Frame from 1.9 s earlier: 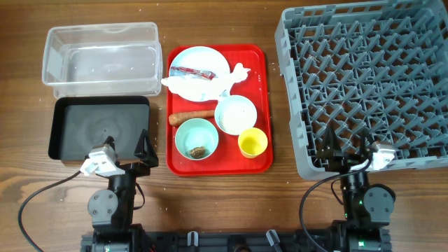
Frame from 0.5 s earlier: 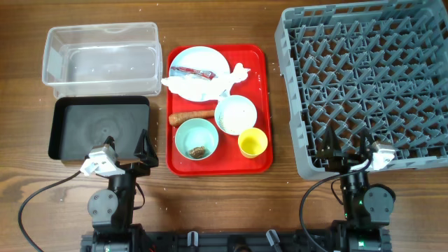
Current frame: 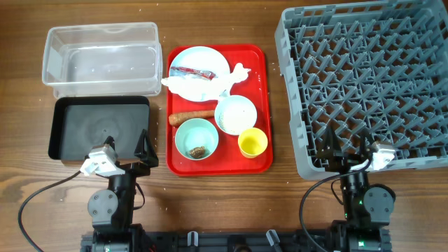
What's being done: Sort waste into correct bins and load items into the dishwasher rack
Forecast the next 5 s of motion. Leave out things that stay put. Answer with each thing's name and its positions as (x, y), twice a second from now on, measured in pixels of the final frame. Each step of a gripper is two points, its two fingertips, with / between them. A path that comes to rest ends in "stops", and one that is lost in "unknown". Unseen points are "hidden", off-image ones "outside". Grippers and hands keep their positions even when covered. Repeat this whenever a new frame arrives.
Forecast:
crumpled white napkin: (204, 84) (204, 84) (204, 84) (204, 84) (204, 84) (209, 84) (214, 86) (195, 67) (130, 57) (115, 71) (115, 71)
red wrapper: (193, 72) (193, 72) (193, 72) (193, 72) (193, 72) (193, 72) hidden hidden hidden (113, 57) (113, 57)
robot's left gripper: (113, 137)/(144, 130) (113, 137)/(144, 130) (112, 135)/(145, 129) (101, 103)/(136, 90) (130, 81)/(163, 69) (184, 68)/(208, 46) (194, 88)/(206, 78) (201, 62)/(201, 62) (95, 43)/(95, 43) (86, 55)/(110, 29) (158, 69)/(195, 62)
robot's right gripper: (330, 125)/(363, 130) (330, 125)/(363, 130) (338, 121)/(368, 126) (334, 77)/(375, 73) (325, 41)/(361, 44) (323, 48)/(358, 52) (319, 52)/(353, 58) (319, 54)/(352, 60) (319, 54)/(352, 60) (316, 56)/(348, 63) (315, 54)/(348, 59)

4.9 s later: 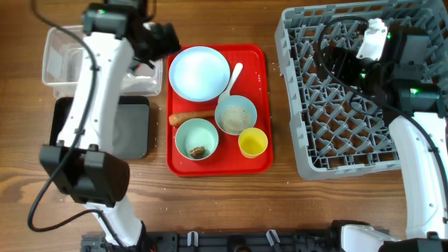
light blue bowl: (236, 115) (236, 115) (236, 115) (227, 108) (186, 99) (138, 99) (99, 125) (92, 121) (81, 113) (91, 113) (223, 67)
white rice: (235, 119) (235, 119) (235, 119) (227, 112) (186, 104) (138, 104) (92, 130) (89, 143) stops
robot's left gripper: (140, 61)/(174, 47) (233, 90)/(266, 98) (248, 117)/(260, 121) (253, 113)/(253, 113) (209, 91)/(209, 91) (160, 89)/(160, 89) (113, 108)/(113, 108) (95, 109)/(95, 109) (69, 97)/(69, 97) (75, 99)/(75, 99) (242, 68)/(242, 68)
robot's right gripper: (315, 55)/(348, 61) (315, 57)/(348, 60) (314, 61)/(347, 65) (314, 62)/(347, 66) (315, 57)/(348, 61) (313, 56)/(346, 59) (313, 56)/(346, 59) (313, 58)/(346, 61) (312, 61)/(345, 65) (312, 61)/(345, 65) (312, 66)/(344, 70)

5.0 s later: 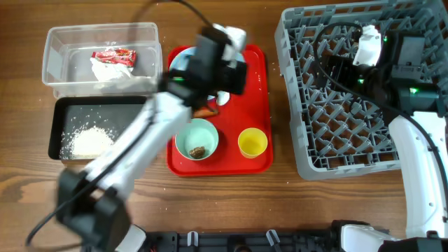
light blue plate: (199, 74) (199, 74) (199, 74) (199, 74) (199, 74) (199, 74) (199, 74) (199, 74) (199, 74) (196, 69) (193, 65)
light blue bowl: (223, 67) (239, 112) stops
mint green bowl: (197, 139) (197, 139) (197, 139) (196, 141) (159, 128) (122, 114) (143, 124) (192, 145) stops
carrot: (193, 117) (193, 117) hidden (193, 117) (193, 117) (193, 117) hidden hidden (193, 117) (191, 115) (185, 102)
brown food scrap: (197, 152) (197, 152) (197, 152) (197, 153) (159, 146) (120, 139) (110, 134) (117, 130) hidden hidden hidden
robot's left gripper: (242, 68)/(242, 68) (252, 114)/(264, 120) (207, 119)/(230, 122) (218, 147)/(219, 147) (156, 97)/(156, 97) (98, 104)/(98, 104) (151, 102)/(151, 102) (210, 151)/(218, 154) (180, 98)/(202, 101) (182, 108)/(198, 116) (189, 117)/(190, 118)

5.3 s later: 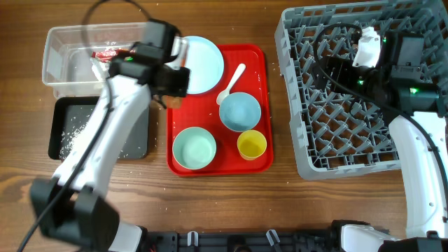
light blue bowl: (239, 112) (239, 112) (239, 112) (239, 112) (239, 112) (239, 111) (238, 109) (245, 95) (274, 49) hidden (320, 28)
carrot: (178, 84) (84, 134) (95, 139) stops
robot's left gripper: (180, 84)/(182, 85) (87, 141)/(89, 138) (94, 148)/(99, 133) (95, 113)/(113, 95) (148, 94)/(180, 85) (142, 77)/(176, 68) (112, 70)/(145, 56) (100, 71)/(132, 56) stops
robot's right gripper: (311, 68)/(344, 72) (312, 64)/(344, 68) (312, 64)/(344, 68) (309, 57)/(342, 59) (267, 43)/(301, 39) (233, 44)/(260, 43) (254, 106)/(270, 104) (258, 100)/(258, 100) (299, 48)/(299, 48) (364, 0)/(365, 0) (328, 20)/(328, 20)

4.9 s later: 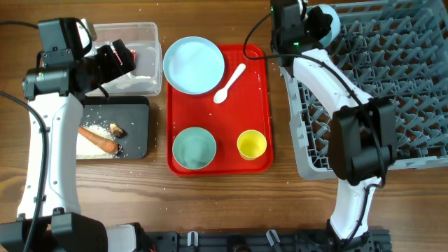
light blue plate: (193, 65) (193, 65) (193, 65) (193, 65) (193, 65) (193, 65) (193, 65) (193, 65) (208, 54) (227, 39) (242, 28)
light blue bowl: (322, 25) (312, 40) (304, 52) (304, 52) hidden (304, 52) hidden hidden hidden hidden (304, 52)
mint green bowl: (194, 148) (194, 148) (197, 145) (211, 129) hidden (332, 76) (327, 87) (319, 105) (317, 109) stops
robot's right gripper: (331, 18)/(331, 18) (292, 39)/(308, 17) (213, 120)/(230, 106) (221, 136)/(221, 136) (369, 56)/(369, 56) (353, 66)/(353, 66) (298, 99)/(311, 87) (231, 84)/(262, 70) (212, 62)/(229, 59) (223, 72)/(224, 72) (340, 2)/(341, 2)

